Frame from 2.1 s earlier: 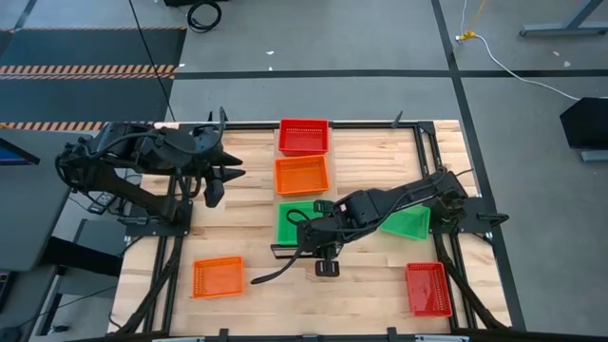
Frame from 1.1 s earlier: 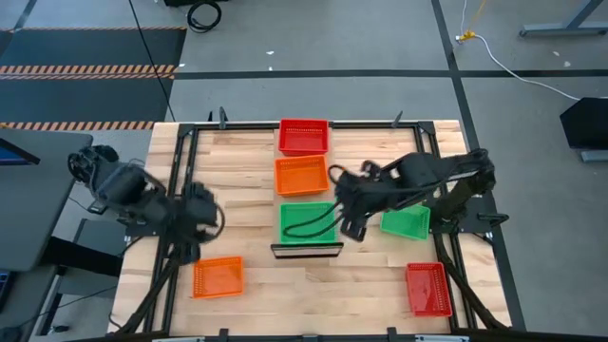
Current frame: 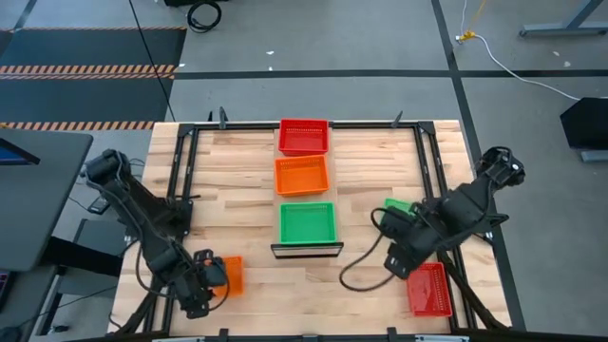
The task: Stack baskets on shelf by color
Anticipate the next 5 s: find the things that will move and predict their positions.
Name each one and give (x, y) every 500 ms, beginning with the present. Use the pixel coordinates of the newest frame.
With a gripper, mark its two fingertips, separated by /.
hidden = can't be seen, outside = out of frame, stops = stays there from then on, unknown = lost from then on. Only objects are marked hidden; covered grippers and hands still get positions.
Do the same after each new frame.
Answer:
orange plastic basket: (218, 276) (218, 273) (221, 271) (230, 244) (251, 189) (281, 160) (298, 163) (301, 168) stops
robot's left gripper: (215, 287)/(214, 296) (219, 288)/(218, 299) (217, 290)/(217, 292) (224, 270)/(224, 271) (245, 204)/(245, 204) (281, 178)/(281, 178) (296, 187)/(296, 187) (297, 186)/(297, 190) (296, 178)/(297, 184) stops
robot's right gripper: (389, 253)/(395, 241) (398, 264)/(405, 252) (398, 264)/(405, 252) (394, 260)/(401, 247) (390, 254)/(397, 243) (387, 252)/(396, 241) (387, 252)/(396, 242) (388, 252)/(397, 242) (388, 253)/(397, 244) (388, 253)/(397, 244) (394, 259)/(402, 249)

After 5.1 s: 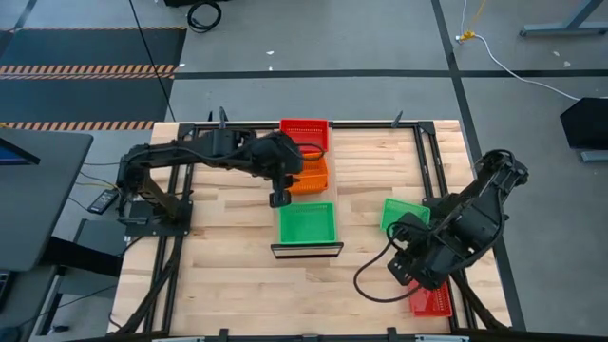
robot's left gripper: (297, 173)/(298, 180) (296, 173)/(297, 180) (295, 178)/(295, 179) (296, 185)/(296, 189) (295, 173)/(296, 182) (291, 172)/(291, 183) (292, 178)/(292, 179) (292, 178)/(292, 182) (294, 175)/(294, 181) (294, 167)/(294, 172) (282, 193)/(280, 198)
robot's right gripper: (396, 262)/(406, 252) (403, 275)/(414, 267) (403, 280)/(414, 273) (403, 280)/(414, 273) (404, 283)/(415, 276) (402, 282)/(412, 275) (402, 282)/(412, 275) (402, 282)/(412, 274) (407, 285)/(418, 278) (411, 304)/(423, 299) (409, 297)/(421, 293)

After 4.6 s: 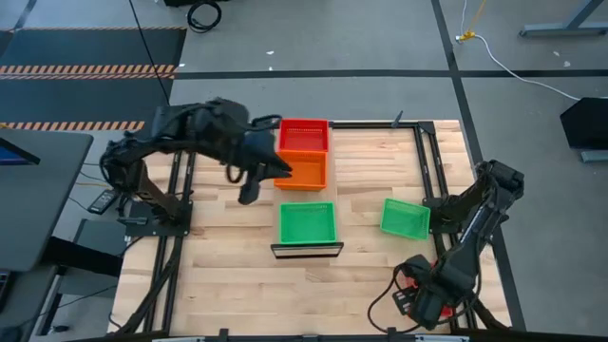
red plastic basket: (428, 289) (428, 289) (425, 284) (412, 258) (399, 232) (379, 179) (348, 128) (318, 118) (314, 122) (310, 126) (306, 133)
robot's left gripper: (291, 170)/(290, 175) (280, 197)/(279, 201) (278, 205)/(277, 210) (264, 183)/(264, 188) (246, 160)/(246, 163) (228, 160)/(228, 162) (236, 162)/(236, 165) (260, 162)/(261, 168) (264, 158)/(265, 162) (260, 159)/(261, 163) (259, 158)/(260, 162)
robot's right gripper: (417, 302)/(430, 297) (408, 296)/(420, 292) (405, 292)/(412, 289) (404, 300)/(405, 300) (393, 260)/(393, 260) (361, 193)/(361, 193) (335, 147)/(335, 147) (314, 136)/(314, 136) (303, 140)/(303, 140) (304, 144)/(305, 144) (304, 146)/(305, 139)

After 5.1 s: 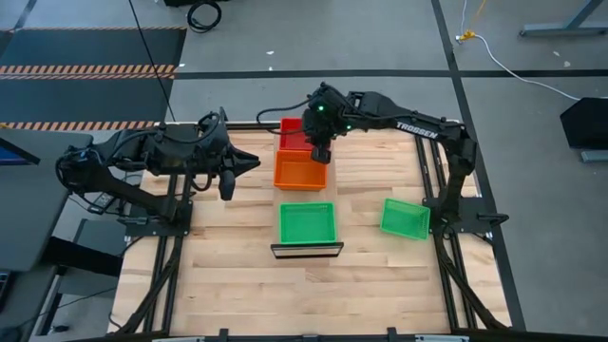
robot's left gripper: (259, 158)/(260, 162) (258, 155)/(260, 158) (255, 145)/(257, 149) (276, 148)/(276, 152) (278, 158)/(278, 162) (275, 158)/(274, 162) (262, 163)/(262, 167) (255, 142)/(256, 146) (262, 147)/(263, 151) (269, 152)/(270, 154) (273, 158)/(273, 160)
robot's right gripper: (306, 143)/(307, 136) (340, 151)/(345, 146) (347, 168)/(355, 166) (358, 194)/(367, 193) (369, 207)/(383, 208) (375, 212)/(389, 212) (370, 218)/(384, 219) (379, 214)/(392, 216) (381, 211)/(393, 214) (387, 190)/(399, 193) (387, 192)/(399, 194)

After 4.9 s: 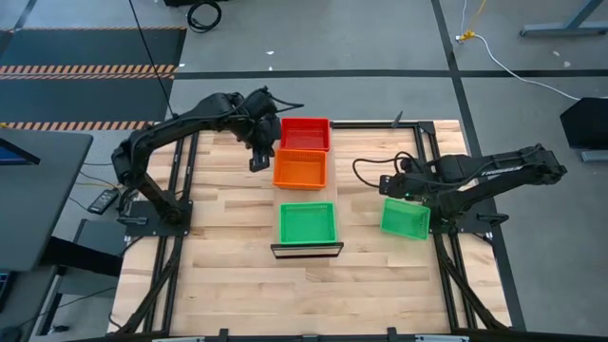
robot's left gripper: (273, 154)/(273, 156) (274, 170)/(274, 172) (286, 144)/(286, 146) (316, 172)/(315, 174) (322, 172)/(322, 174) (324, 181)/(324, 183) (324, 179)/(324, 181) (321, 181)/(321, 183) (321, 182)/(321, 185) (324, 165)/(324, 168) (328, 143)/(329, 146)
robot's right gripper: (387, 191)/(399, 193) (387, 193)/(399, 195) (392, 194)/(404, 196) (390, 194)/(402, 197) (386, 195)/(398, 198) (385, 197)/(397, 199) (385, 197)/(397, 199) (385, 197)/(397, 199) (385, 197)/(397, 199) (388, 199)/(400, 203) (379, 212)/(392, 214)

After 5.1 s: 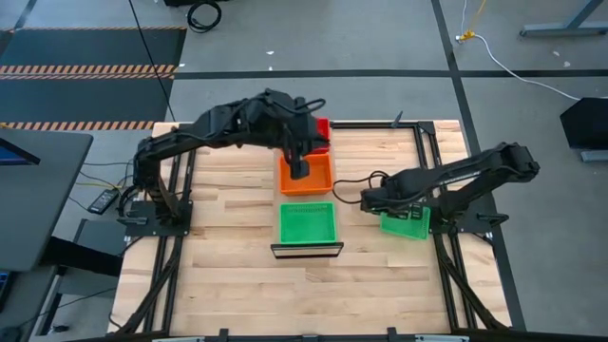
green plastic basket: (405, 219) (405, 219) (408, 216) (401, 202) (394, 188) (388, 174) (364, 174) (339, 174) (315, 174) (320, 192) (325, 210)
robot's left gripper: (327, 141)/(327, 144) (318, 139)/(318, 142) (316, 141)/(316, 142) (312, 142)/(313, 143) (313, 142)/(313, 143) (310, 132)/(311, 133) (307, 124)/(307, 125) (284, 117)/(284, 117) (269, 144)/(269, 146) (268, 156)/(268, 157) (273, 144)/(273, 145)
robot's right gripper: (378, 212)/(391, 215) (376, 219)/(386, 221) (384, 222)/(387, 222) (395, 218)/(397, 218) (394, 203)/(394, 203) (386, 186)/(387, 186) (377, 173)/(376, 171) (362, 182)/(362, 181) (341, 190)/(341, 189) (335, 201)/(335, 200) (351, 216)/(350, 215)

